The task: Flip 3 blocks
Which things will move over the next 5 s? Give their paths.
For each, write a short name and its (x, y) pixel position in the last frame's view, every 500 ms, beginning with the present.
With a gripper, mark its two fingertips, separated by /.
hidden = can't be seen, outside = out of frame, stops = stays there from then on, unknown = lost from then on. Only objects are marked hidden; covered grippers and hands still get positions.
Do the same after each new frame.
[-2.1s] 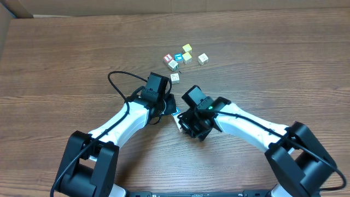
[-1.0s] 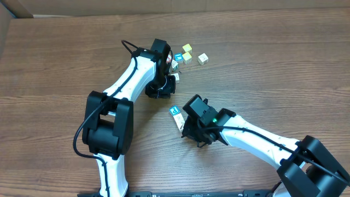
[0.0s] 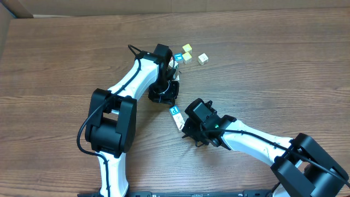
white block with hammer picture: (182, 126) (181, 126) (180, 126) (180, 126) (179, 126) (179, 126) (179, 126) (179, 126) (179, 126) (176, 126) (173, 126)
robot's right gripper: (188, 130)/(188, 130) (187, 130)/(187, 130) (186, 132)/(186, 132) (183, 134)/(183, 134) (181, 132)/(182, 132) (180, 133)/(180, 133) (179, 134)/(179, 134) (183, 135)/(183, 135) (182, 133)/(182, 133) (178, 133)/(178, 133) (174, 132)/(174, 132)

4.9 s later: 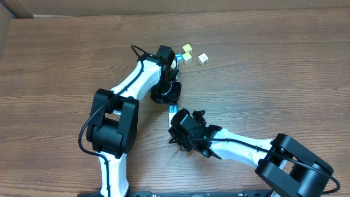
robot's left gripper: (175, 103)/(175, 103) (175, 102)/(175, 102) (171, 96)/(171, 96) (145, 82)/(146, 82) (149, 99)/(149, 99) (161, 116)/(161, 116) (167, 117)/(167, 117) (166, 117)/(166, 117) (158, 107)/(158, 107) (134, 90)/(134, 90) (142, 125)/(142, 125)
robot's right gripper: (174, 132)/(174, 132) (173, 133)/(173, 133) (172, 136)/(172, 136) (193, 112)/(193, 112) (207, 105)/(207, 105) (194, 107)/(194, 107) (193, 107)/(193, 107) (193, 107)/(193, 107) (189, 98)/(189, 98) (180, 80)/(180, 80) (178, 91)/(178, 91)

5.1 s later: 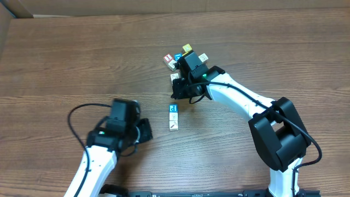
robot's left gripper: (149, 130)/(149, 130) (170, 134)/(170, 134) (171, 135)/(171, 135) (171, 138)/(171, 138) (173, 136)/(173, 136) (173, 136)/(173, 136) (173, 136)/(173, 136) (173, 136)/(173, 136) (173, 137)/(174, 137) (156, 123)/(157, 123) (107, 109)/(132, 95)
robot's right gripper: (176, 92)/(176, 92) (172, 92)/(172, 92) (172, 94)/(172, 94) (173, 95)/(173, 95) (174, 96)/(174, 96) (175, 100)/(175, 100) (175, 102)/(175, 102) (176, 103)/(176, 103) (173, 99)/(177, 98) (184, 87)/(194, 87) (211, 71)/(236, 73)

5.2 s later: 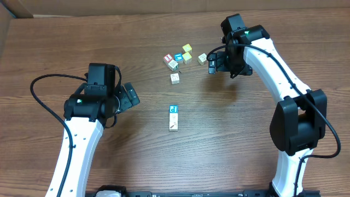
robot's right gripper: (212, 71)/(237, 72) (211, 70)/(237, 71) (221, 50)/(250, 51) (291, 35)/(335, 40) (331, 103)/outside (304, 114)/(346, 107) (272, 105)/(303, 102) (260, 111)/(290, 109) stops

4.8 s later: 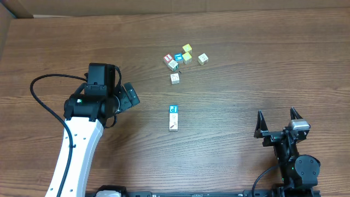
robot's left gripper: (106, 109)/(131, 96) (106, 109)/(132, 96) (106, 109)/(131, 96) (90, 113)/(118, 97) (72, 140)/(102, 125) (39, 120)/(70, 114) (54, 102)/(81, 107) (68, 110)/(93, 113) (88, 111)/(109, 106) (101, 119)/(124, 112) (107, 117)/(133, 114)

